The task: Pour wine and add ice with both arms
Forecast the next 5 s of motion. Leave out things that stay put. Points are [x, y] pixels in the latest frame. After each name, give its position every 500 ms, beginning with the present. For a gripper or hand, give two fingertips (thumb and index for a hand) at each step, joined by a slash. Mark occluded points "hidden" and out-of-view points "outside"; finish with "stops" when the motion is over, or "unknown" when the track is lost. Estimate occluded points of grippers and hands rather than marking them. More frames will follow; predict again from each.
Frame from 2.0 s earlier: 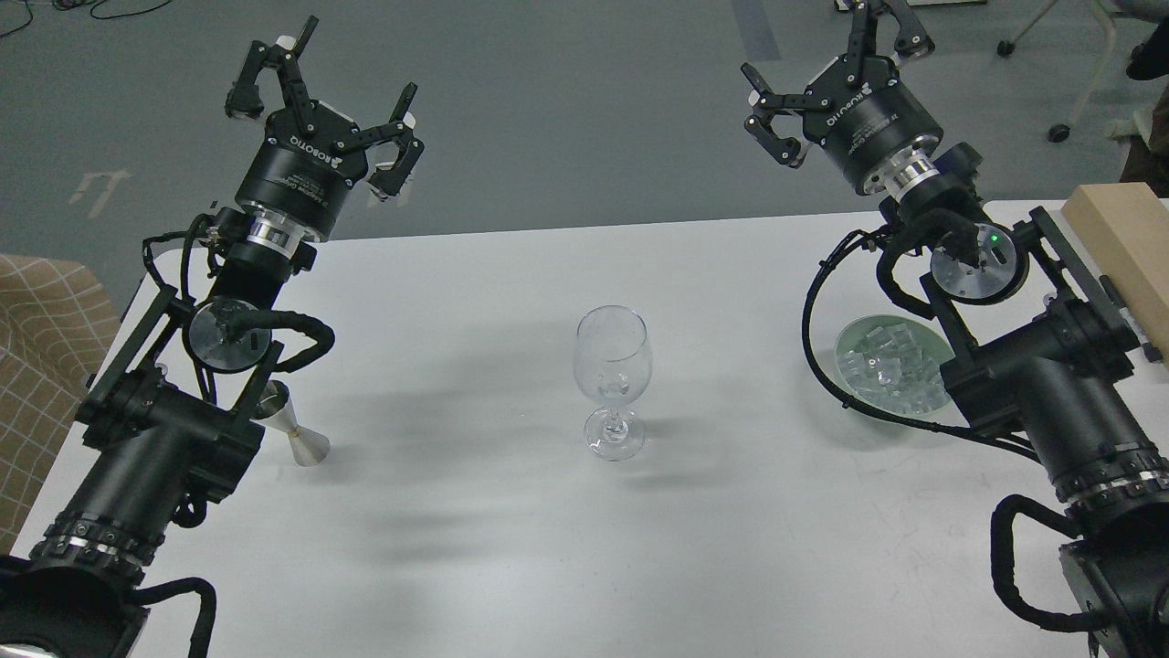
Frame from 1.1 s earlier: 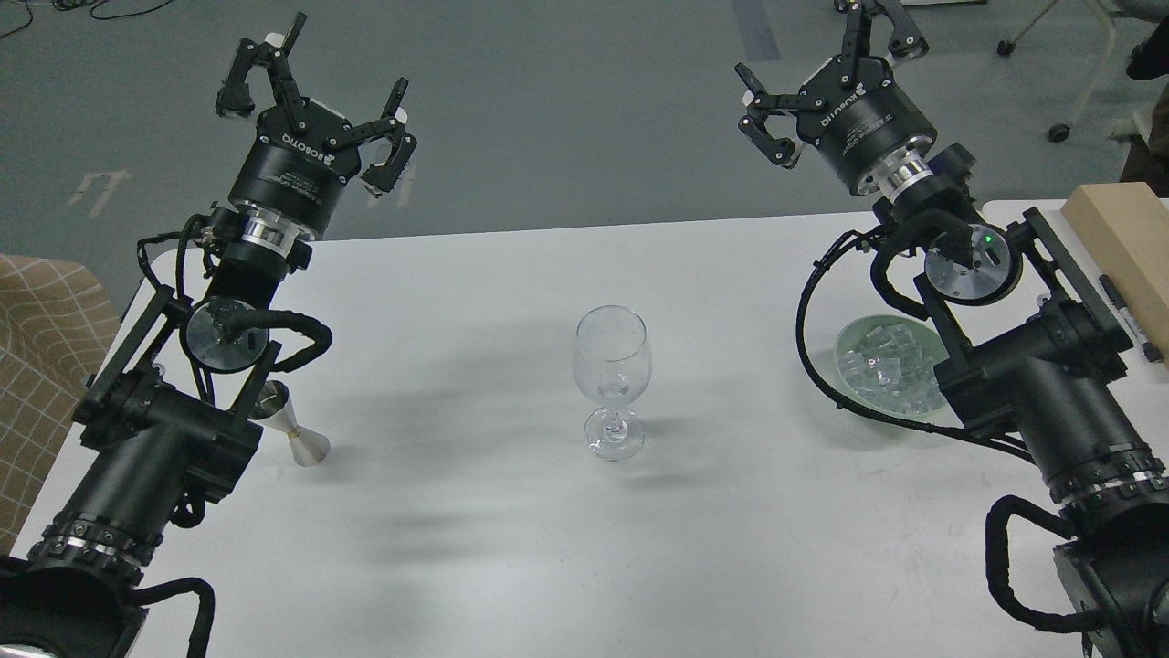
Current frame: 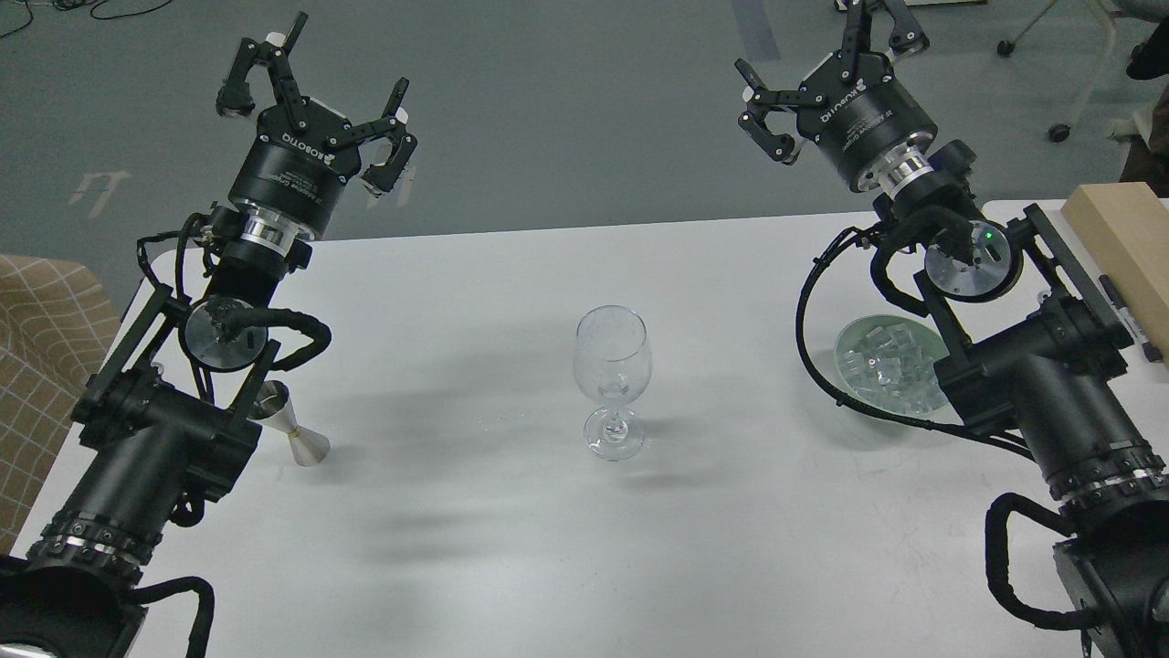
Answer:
robot's left gripper: [305, 18]/[400, 78] [306, 21]/[399, 83] [322, 27]/[411, 91] [279, 37]/[371, 107] [231, 79]/[323, 148] [189, 164]/[290, 214] [168, 247]/[270, 284] [171, 289]/[271, 321] [179, 340]/[280, 374] [191, 400]/[290, 432] [211, 419]/[308, 442]
robot's right gripper: outside/[745, 59] outside/[744, 59] outside/[744, 60] outside/[740, 61] outside/[736, 63] outside/[730, 71] outside/[727, 73] [801, 4]/[725, 81] stops

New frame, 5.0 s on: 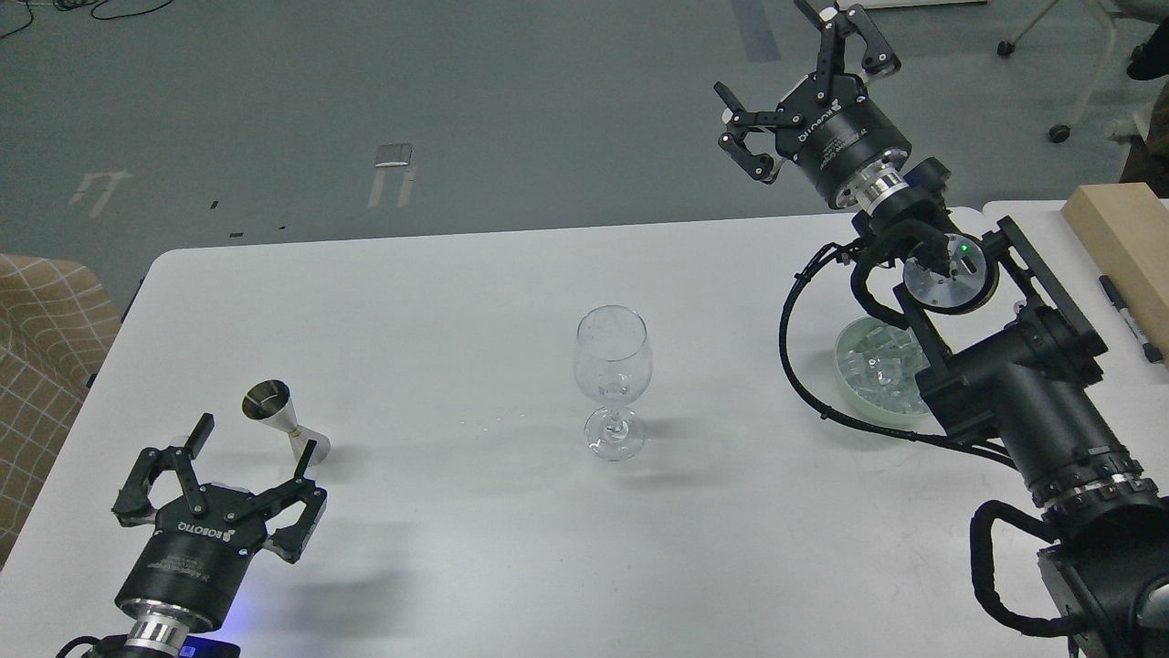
robot's left gripper: [211, 420]/[308, 443] [208, 440]/[303, 451] [213, 452]/[304, 457] [212, 438]/[301, 440] [218, 438]/[305, 441] [222, 431]/[310, 436] [225, 441]/[313, 444] [232, 435]/[317, 438] [232, 432]/[315, 431] [234, 434]/[316, 432] [244, 427]/[324, 425]

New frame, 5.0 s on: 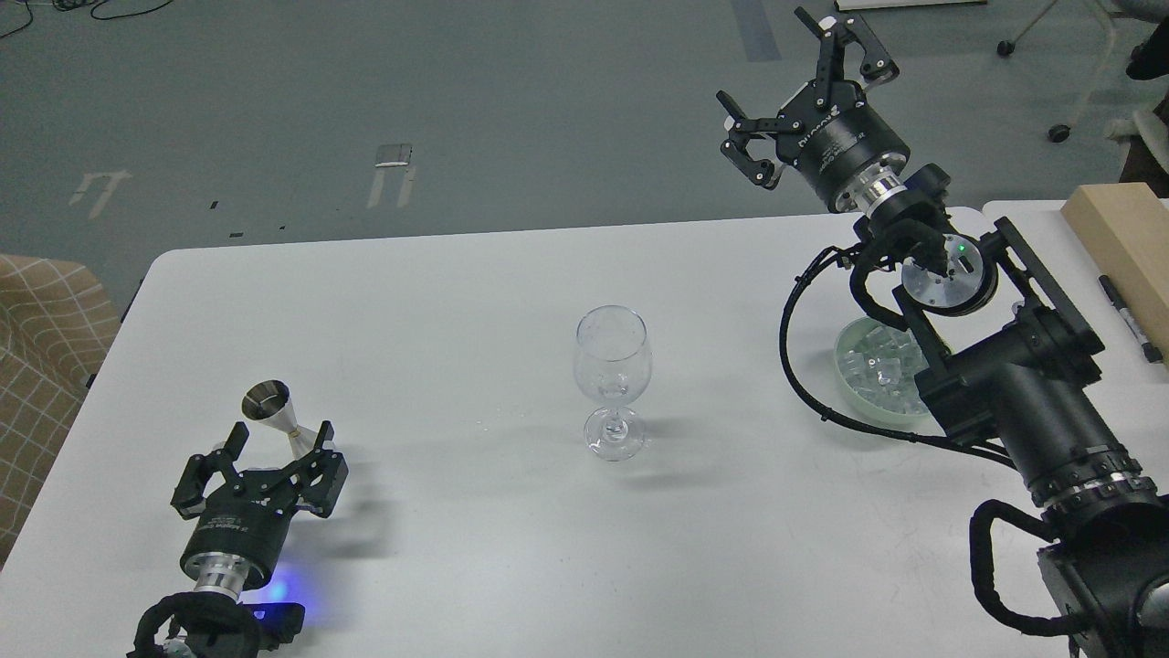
metal jigger: [285, 422] [285, 422] [285, 422] [285, 422] [285, 422] [283, 422] [276, 419] [267, 402] [263, 395] [275, 381] [298, 371]
human hand: outside outside outside outside outside [1140, 115]/[1116, 121] [1083, 86]/[1060, 90] [1063, 59]/[1043, 64] stops
robot's left gripper: [244, 427]/[324, 426] [250, 419]/[328, 416] [240, 411]/[317, 407] [250, 407]/[316, 404] [255, 404]/[308, 401] [259, 403]/[303, 400] [260, 396]/[294, 394] [266, 392]/[284, 391] [265, 383]/[283, 382] [277, 367]/[295, 367] [296, 356]/[314, 357]

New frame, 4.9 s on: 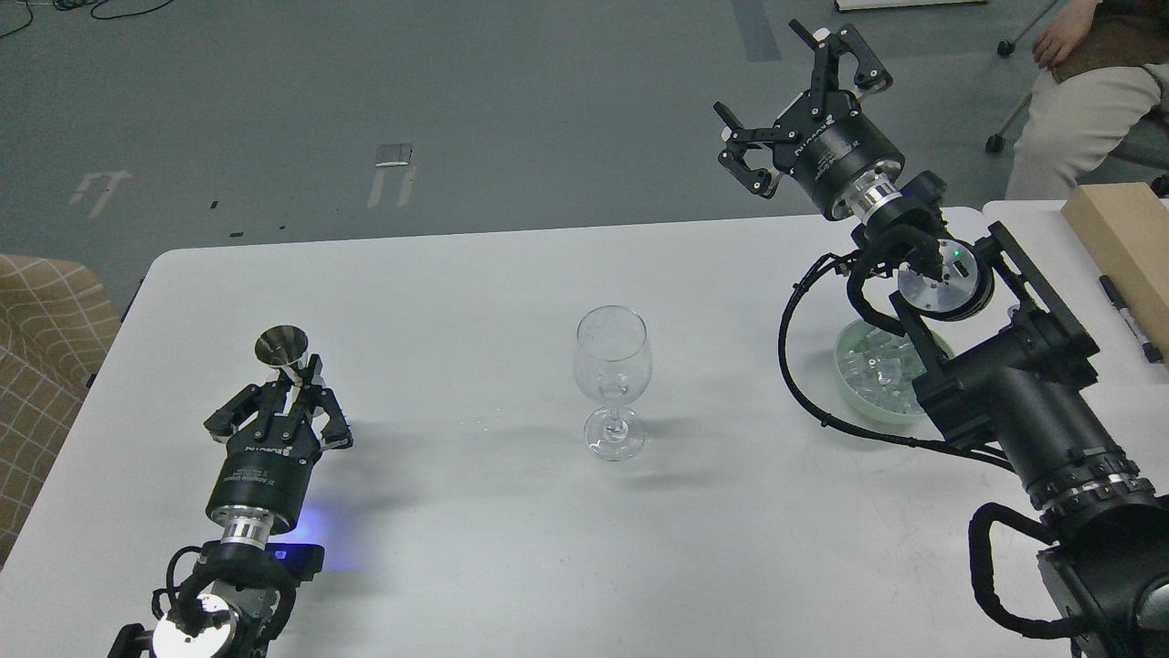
metal jigger: [294, 373] [328, 355] [343, 333] [360, 314] [379, 303] [406, 297] [433, 291] [441, 283] [450, 277] [453, 263] [468, 256]
human hand: [1061, 58]/[1041, 66] [1063, 59]/[1043, 66] [1071, 61]/[1051, 67] [1112, 76]/[1089, 82] [1153, 86]/[1127, 93] outside outside outside outside outside outside
robot's left gripper: [294, 358]/[313, 359] [331, 335]/[349, 337] [346, 313]/[364, 316] [368, 289]/[386, 294] [398, 286]/[415, 293] [423, 273]/[441, 281] [442, 268]/[459, 277] [450, 257]/[467, 267] [457, 252]/[474, 262] [461, 235]/[478, 246] [474, 228]/[491, 240]

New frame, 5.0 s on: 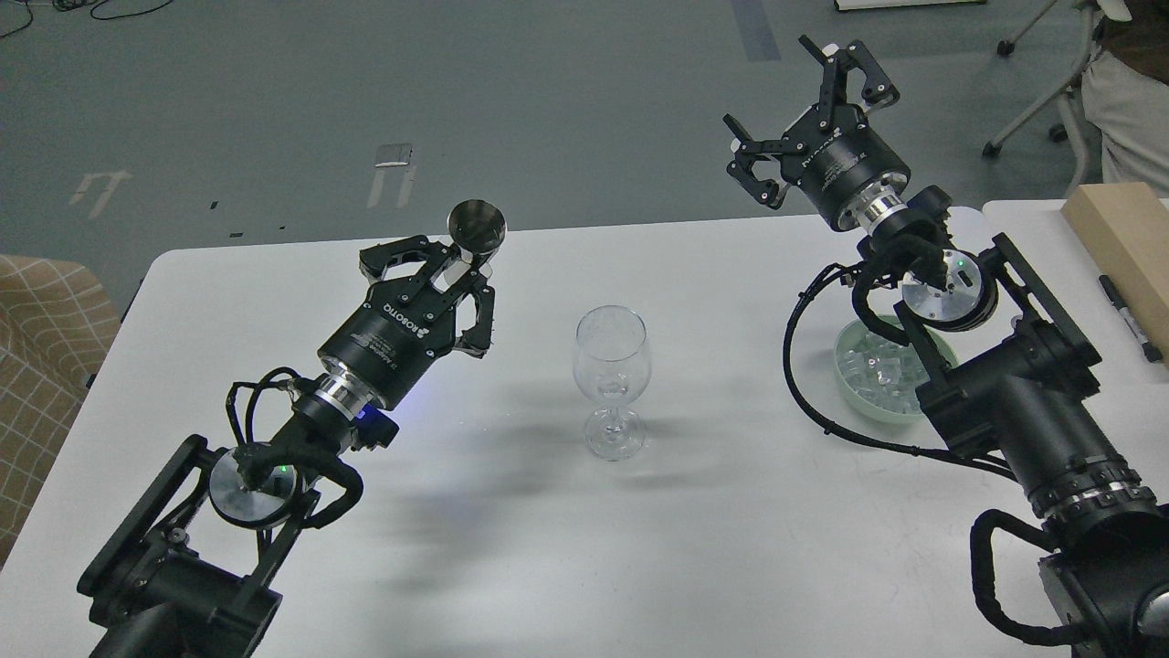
metal jigger: [469, 256] [477, 250] [515, 258] [521, 252] [539, 261] [539, 252] [541, 252] [542, 250] [547, 246] [552, 245] [558, 249]
robot's left gripper: [478, 228]/[495, 240] [487, 221]/[504, 234] [529, 228]/[545, 242] [534, 221]/[549, 236] [553, 230]/[567, 245] [552, 222]/[566, 237] [554, 222]/[568, 238] [559, 221]/[573, 236] [563, 214]/[577, 230] [570, 215]/[583, 231] [573, 218]/[587, 235]

